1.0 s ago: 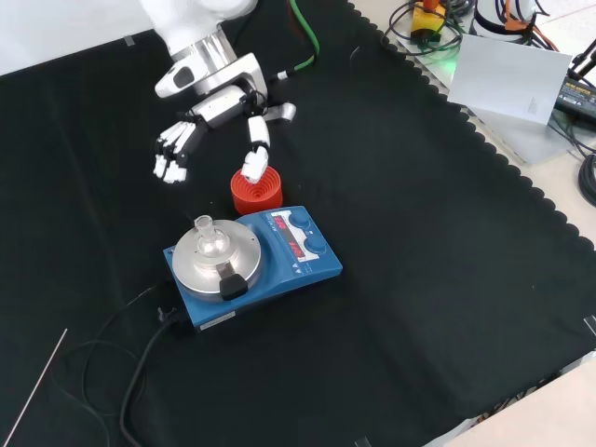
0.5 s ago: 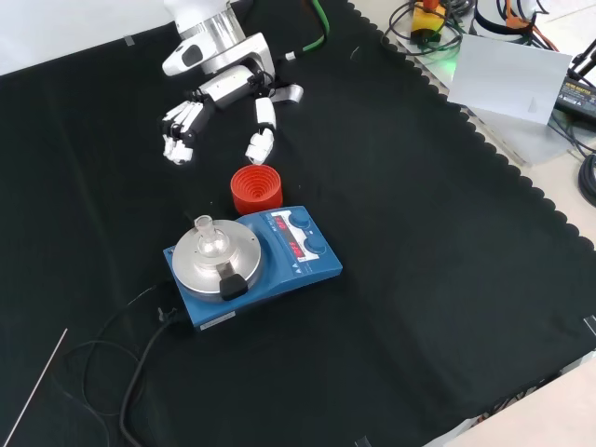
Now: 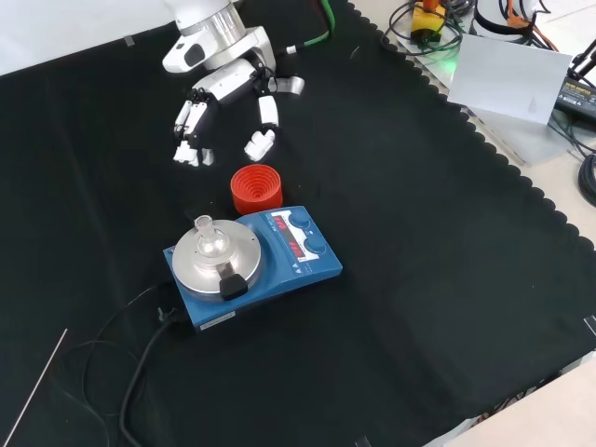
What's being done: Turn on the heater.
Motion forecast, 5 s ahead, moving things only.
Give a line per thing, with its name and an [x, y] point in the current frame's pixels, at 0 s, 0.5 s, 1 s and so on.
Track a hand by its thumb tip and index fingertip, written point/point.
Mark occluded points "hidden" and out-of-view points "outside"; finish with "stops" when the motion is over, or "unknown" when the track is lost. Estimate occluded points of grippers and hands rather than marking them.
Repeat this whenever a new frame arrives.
white robot hand: [251, 156]/[184, 160] [270, 150]/[212, 166] [288, 143]/[239, 171] [305, 141]/[263, 181] [318, 147]/[281, 197] [330, 153]/[297, 211] [332, 157]/[300, 215] [334, 161]/[302, 219] [334, 166]/[304, 223] [333, 170]/[304, 226] [332, 176]/[306, 232]

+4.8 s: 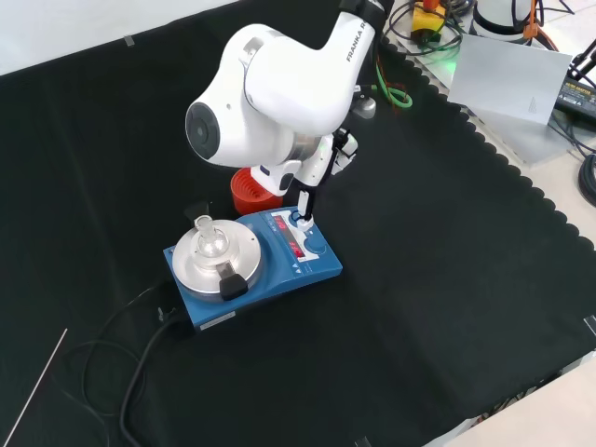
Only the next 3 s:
white robot hand: [332, 172]/[304, 228] [333, 182]/[307, 237] [334, 182]/[308, 239] [334, 183]/[308, 240] [334, 184]/[307, 240] [334, 182]/[308, 236] [332, 167]/[302, 222]

